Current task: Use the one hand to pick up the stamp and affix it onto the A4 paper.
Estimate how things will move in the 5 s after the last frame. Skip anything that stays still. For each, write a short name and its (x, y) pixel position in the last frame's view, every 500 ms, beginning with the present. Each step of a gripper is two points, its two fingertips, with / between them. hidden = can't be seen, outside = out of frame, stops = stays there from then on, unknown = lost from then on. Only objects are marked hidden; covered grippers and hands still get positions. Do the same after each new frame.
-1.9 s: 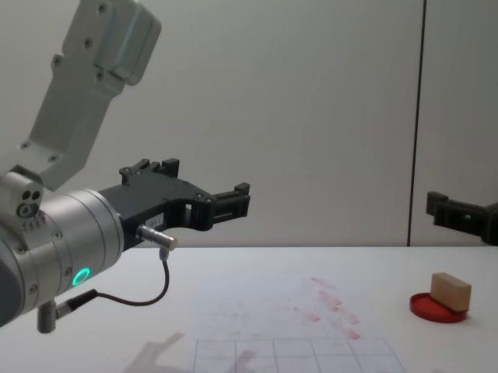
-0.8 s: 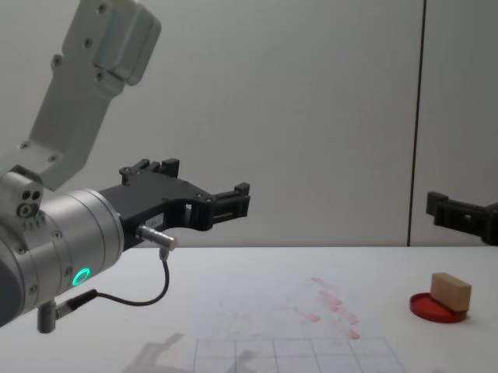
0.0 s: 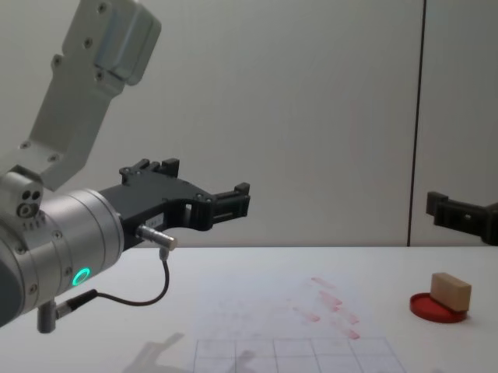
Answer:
wooden block stamp: (451, 292) (451, 292) (451, 292) (451, 292) (451, 292) (451, 292) (451, 293) (453, 292) (444, 259) (425, 218) (396, 242)
robot's right gripper: (428, 203)/(496, 191) (435, 213)/outside (442, 240)/outside (443, 253)/outside (430, 269)/(490, 266) (425, 278)/(462, 275) (434, 282)/(447, 280) (434, 287)/(447, 286) (431, 255)/(444, 254) (405, 197)/(418, 196) (362, 223)/(375, 221)

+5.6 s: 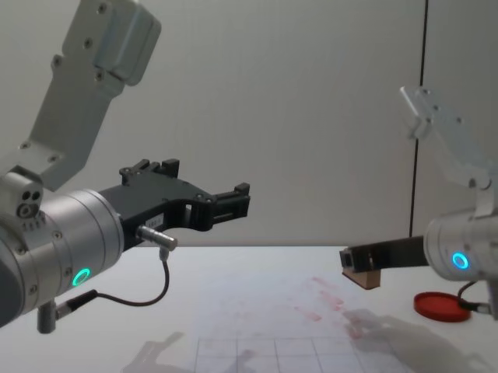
wooden block stamp: (361, 270) (346, 285) (332, 300) (325, 303) (324, 299) (320, 248) (350, 189) (411, 198) (430, 226) (436, 256) (442, 285)
robot's right gripper: (343, 258)/(356, 255) (325, 273)/(338, 270) (311, 296)/(323, 293) (309, 311)/(321, 308) (307, 310)/(319, 307) (300, 249)/(312, 246) (328, 171)/(341, 169) (395, 185)/(409, 183) (429, 228)/(443, 227) (427, 271)/(440, 270) (415, 281)/(446, 277)

